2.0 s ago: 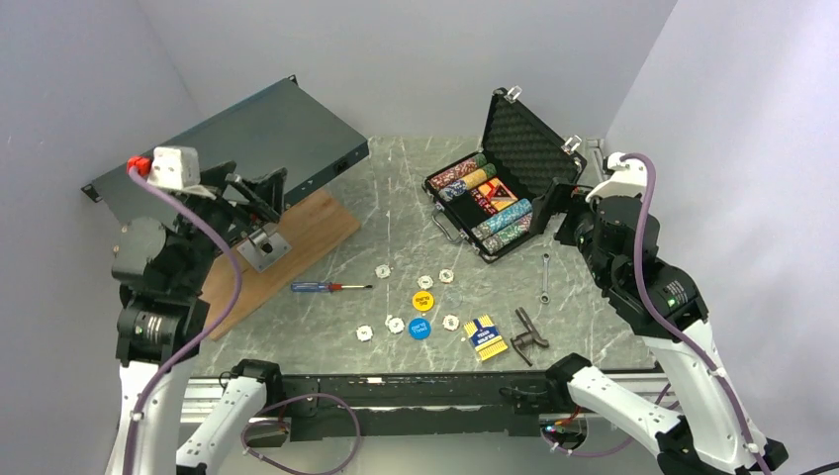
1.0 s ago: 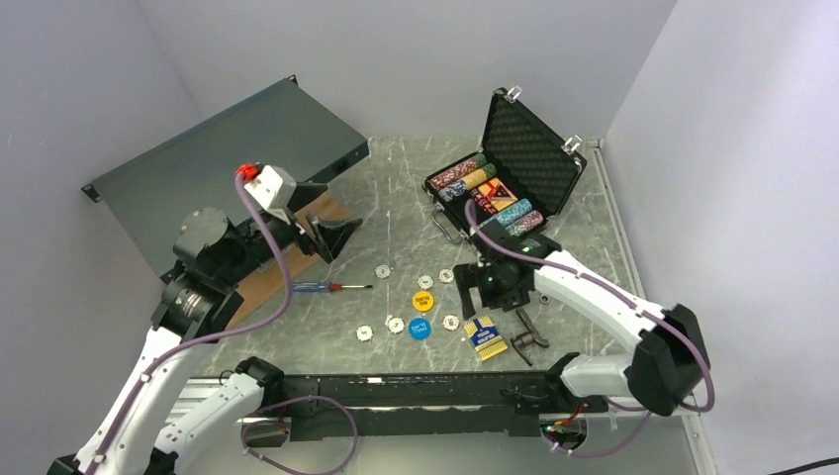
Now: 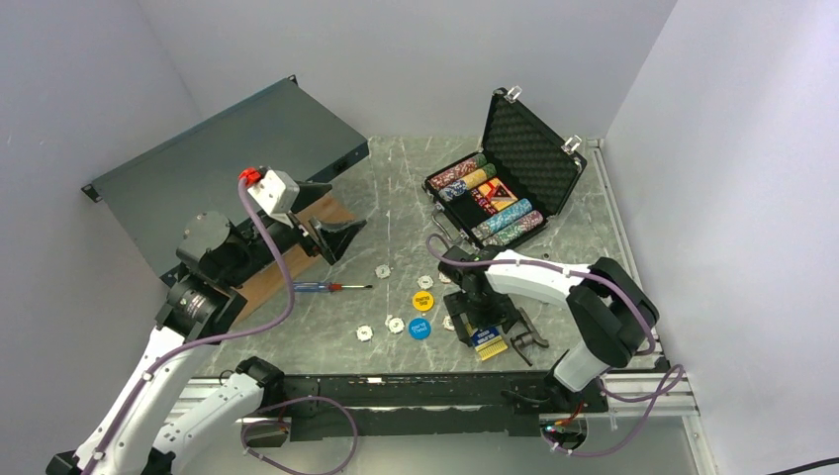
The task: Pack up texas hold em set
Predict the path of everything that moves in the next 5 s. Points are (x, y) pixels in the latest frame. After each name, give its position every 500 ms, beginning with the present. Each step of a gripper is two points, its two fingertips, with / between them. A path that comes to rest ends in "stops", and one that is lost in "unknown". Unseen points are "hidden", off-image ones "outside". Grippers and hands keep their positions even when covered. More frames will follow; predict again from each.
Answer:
blue and yellow card box: (485, 337) (481, 325) (473, 270) (467, 196) (471, 196) (472, 206) (470, 208) (469, 209) (469, 209) (469, 209) hidden
robot's left gripper: (333, 186)/(365, 219) (337, 187)/(369, 220) (339, 188)/(371, 221) (337, 190)/(371, 221) (341, 190)/(374, 221) (345, 192)/(377, 222) (347, 193)/(379, 223) (348, 193)/(380, 224) stops
robot's right gripper: (469, 343)/(504, 331) (470, 342)/(493, 332) (458, 260)/(483, 251) (463, 199)/(485, 189) (458, 198)/(478, 187) (459, 214)/(478, 202) (457, 215)/(482, 201) (454, 190)/(484, 180) (460, 185)/(483, 182) (462, 201)/(486, 197) (431, 234)/(464, 229)

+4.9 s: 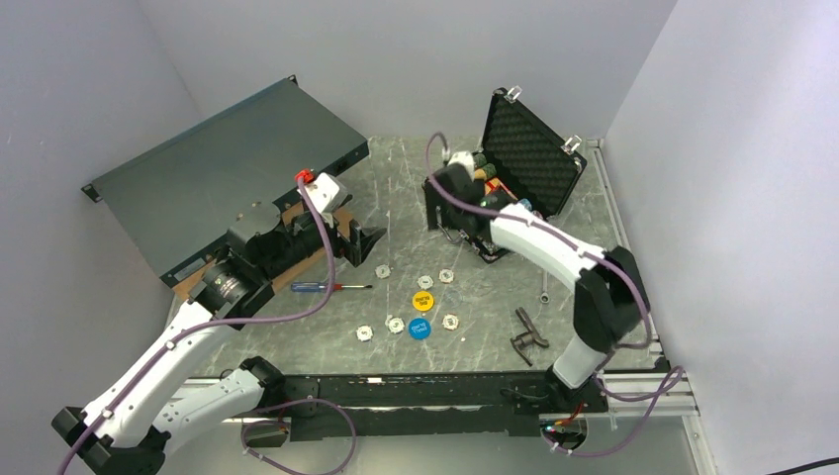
robot's left gripper: (353, 197)/(385, 228) (345, 196)/(381, 222) (374, 231)/(406, 249) (412, 302)/(444, 322) (408, 316)/(438, 337) (408, 319)/(438, 341) (407, 318)/(433, 338) (413, 319)/(428, 331) (414, 321)/(429, 333) (407, 322)/(421, 334) (410, 297)/(424, 311)
robot's right gripper: (437, 219)/(469, 216) (444, 293)/(476, 286) (481, 267)/(519, 271) (496, 266)/(534, 273) (500, 264)/(538, 272) (495, 267)/(533, 275) (491, 271)/(528, 279) (490, 272)/(527, 280) (499, 268)/(536, 278) (505, 266)/(539, 281) (456, 280)/(484, 287)

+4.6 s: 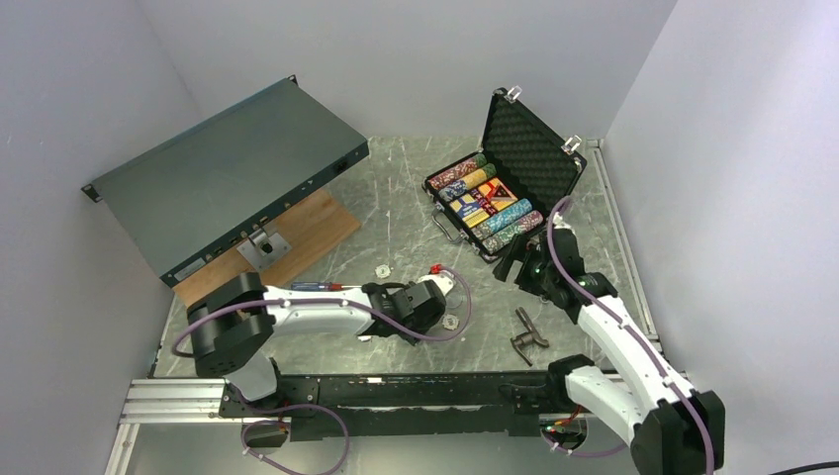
blue round blind button: hidden hidden hidden hidden hidden (429, 287) (464, 210) (463, 207) stops
robot's left gripper: (405, 319)/(418, 331) (410, 293)/(424, 308) (412, 291)/(425, 306) (413, 290)/(426, 305) (415, 290)/(427, 304) (400, 261)/(429, 293) (352, 223)/(388, 250) (338, 227)/(375, 253) stops
robot's right gripper: (495, 270)/(529, 283) (439, 283)/(465, 287) (411, 287)/(425, 289) (411, 299)/(418, 300) (414, 299)/(415, 299) (427, 279)/(427, 279) (468, 206)/(469, 206) (467, 203)/(468, 203) (460, 203)/(461, 203) (460, 202)/(463, 202) (456, 193)/(471, 195)

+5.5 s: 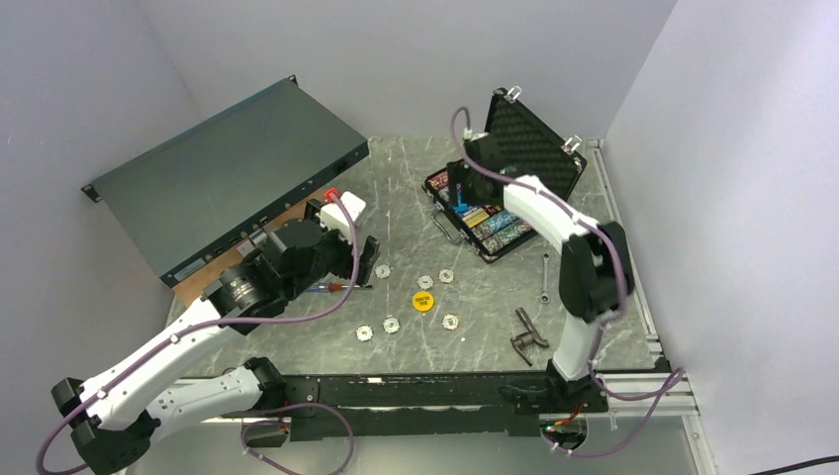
yellow round blind button: (422, 300) (422, 300) (422, 300) (422, 300) (422, 300) hidden hidden hidden hidden (423, 258) (456, 209)
robot's left gripper: (342, 227)/(379, 252) (390, 256)/(422, 278) (408, 288)/(441, 302) (411, 294)/(439, 307) (415, 294)/(433, 303) (411, 293)/(426, 302) (412, 269)/(426, 283) (411, 274)/(422, 290) (410, 277)/(421, 292) (398, 251)/(424, 285) (340, 231)/(376, 261)
robot's right gripper: (451, 203)/(479, 200) (475, 269)/(506, 272) (489, 269)/(521, 276) (487, 274)/(518, 281) (483, 277)/(515, 284) (480, 280)/(511, 288) (443, 273)/(464, 282) (413, 274)/(423, 278) (411, 285)/(411, 285) (425, 266)/(426, 266) (472, 199)/(473, 199)

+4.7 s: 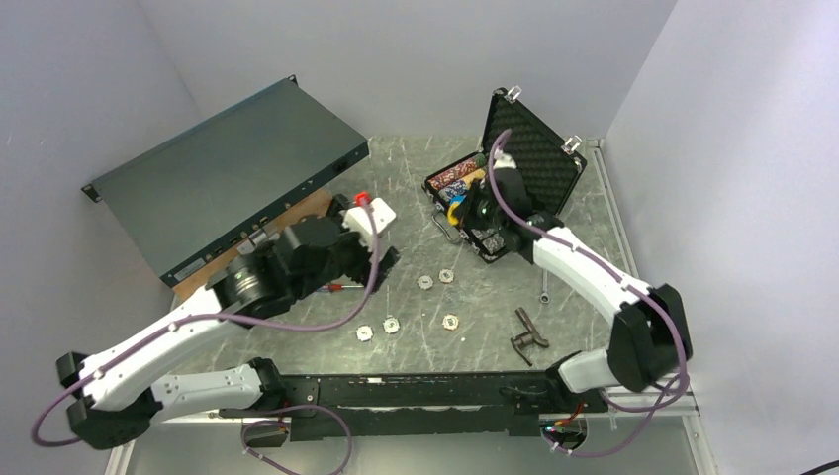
robot's left gripper: (364, 225)/(397, 259) (339, 228)/(376, 258) (341, 228)/(377, 258) (345, 230)/(380, 260) (345, 230)/(380, 260) (349, 231)/(383, 262) (371, 244)/(403, 272) (385, 271)/(420, 287) (354, 217)/(393, 243) (340, 224)/(378, 253) (338, 223)/(375, 252)
robot's right gripper: (456, 213)/(457, 213) (465, 199)/(466, 199) (459, 198)/(460, 198) (457, 198)/(459, 198) (456, 198)/(464, 200) (458, 201)/(478, 203) (468, 282)/(499, 284) (456, 295)/(491, 295) (434, 297)/(464, 289) (436, 302)/(463, 295) (440, 299)/(459, 294)

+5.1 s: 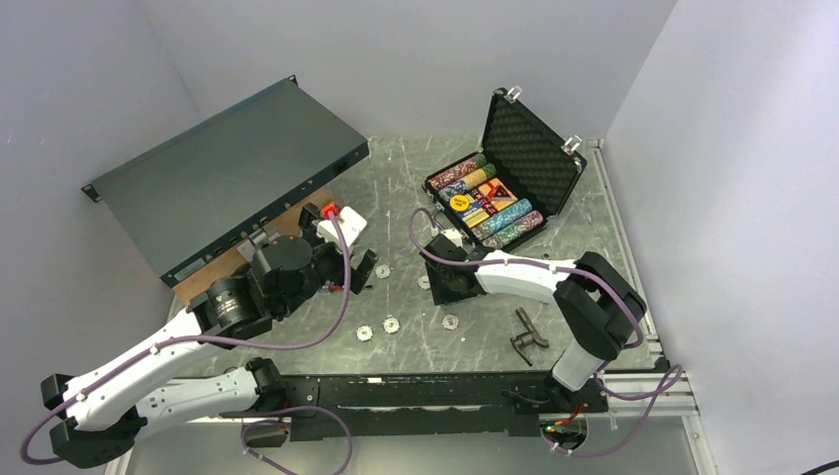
clear round dealer button: (447, 302) (447, 273) (464, 215) (470, 217) (471, 218) (472, 217) hidden (472, 217) stops
robot's left gripper: (339, 223)/(376, 253) (340, 224)/(377, 254) (342, 224)/(379, 255) (341, 225)/(378, 256) (341, 225)/(378, 256) (342, 226)/(378, 257) (345, 226)/(381, 258) (365, 236)/(399, 265) (388, 292)/(420, 307) (384, 284)/(414, 293) (411, 278)/(433, 287)
robot's right gripper: (441, 298)/(459, 293) (443, 263)/(461, 260) (461, 207)/(479, 205) (470, 209)/(487, 207) (467, 213)/(484, 211) (464, 218)/(486, 215) (457, 219)/(488, 216) (465, 294)/(499, 292) (475, 282)/(503, 287) (466, 292)/(492, 295) (465, 290)/(491, 293)

